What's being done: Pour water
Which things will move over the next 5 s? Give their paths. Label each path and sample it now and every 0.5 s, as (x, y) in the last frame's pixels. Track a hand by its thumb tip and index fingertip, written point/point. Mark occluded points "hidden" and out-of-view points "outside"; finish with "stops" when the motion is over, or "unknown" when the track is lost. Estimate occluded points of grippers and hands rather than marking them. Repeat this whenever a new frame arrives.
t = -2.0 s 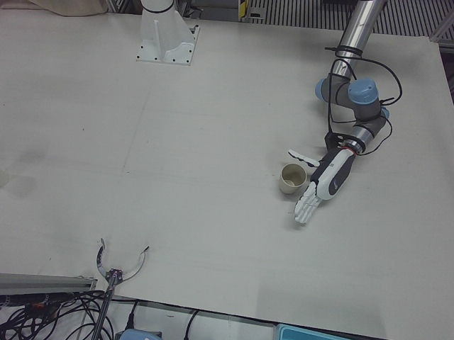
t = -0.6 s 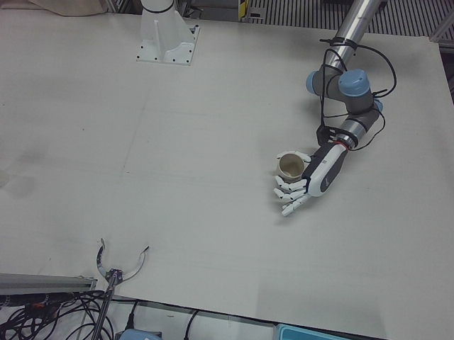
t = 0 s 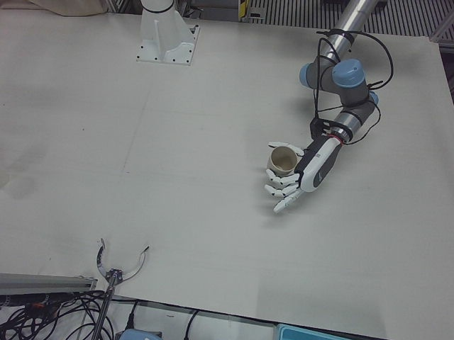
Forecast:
beige cup: (282, 161) (291, 158) (294, 157) stops
right robot hand: (269, 144)/(267, 170) (280, 133)/(278, 167) (284, 128)/(282, 166) (285, 128)/(282, 166) stops

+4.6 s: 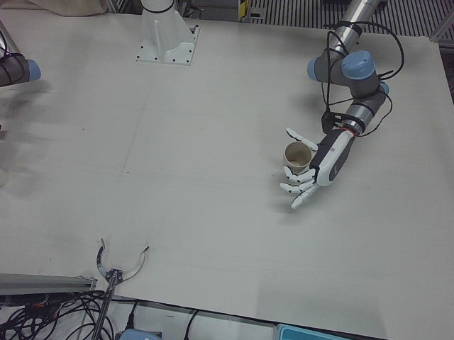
beige cup: (297, 157) (297, 158) (298, 158) (298, 159) (300, 159) (301, 158) (302, 158) (301, 157) (301, 157) (290, 156) (258, 151)
cream cup: (1, 178) (1, 178) (1, 176) (1, 173) (1, 171) (1, 169) (1, 168) hidden hidden hidden hidden
right robot hand: (287, 129)/(285, 166) (287, 129)/(285, 167) (287, 129)/(286, 167) (288, 130)/(286, 168) (289, 130)/(287, 168) (290, 130)/(288, 167) (291, 130)/(289, 167) (290, 129)/(289, 167) (290, 128)/(288, 166) (280, 126)/(278, 165) (251, 121)/(244, 160)

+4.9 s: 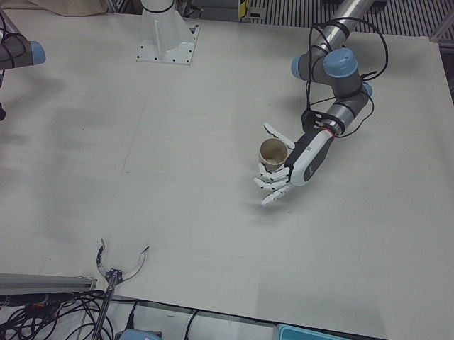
beige cup: (273, 154) (219, 144) (166, 134) (126, 124) (118, 118) (111, 112) (106, 107) (131, 120) (171, 143) (211, 165) (264, 180)
right robot hand: (265, 124)/(260, 164) (218, 114)/(206, 152) (170, 104)/(152, 141) (135, 95)/(112, 131) (128, 89)/(105, 125) (121, 84)/(97, 120) (117, 79)/(92, 114) (139, 92)/(118, 128) (173, 112)/(157, 151) (207, 133)/(197, 174) (254, 147)/(251, 191)

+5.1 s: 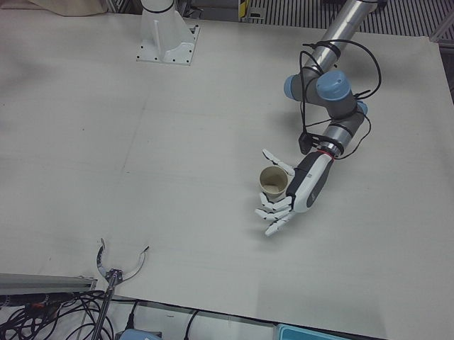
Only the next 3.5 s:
beige cup: (274, 182) (309, 183) (344, 185) (369, 186) (368, 186) (367, 187) (364, 186) (362, 185)
right robot hand: (263, 149)/(261, 193) (295, 153)/(298, 194) (326, 156)/(335, 195) (349, 159)/(361, 196) (347, 162)/(360, 197) (345, 164)/(359, 197) (342, 164)/(355, 197) (340, 164)/(353, 196)

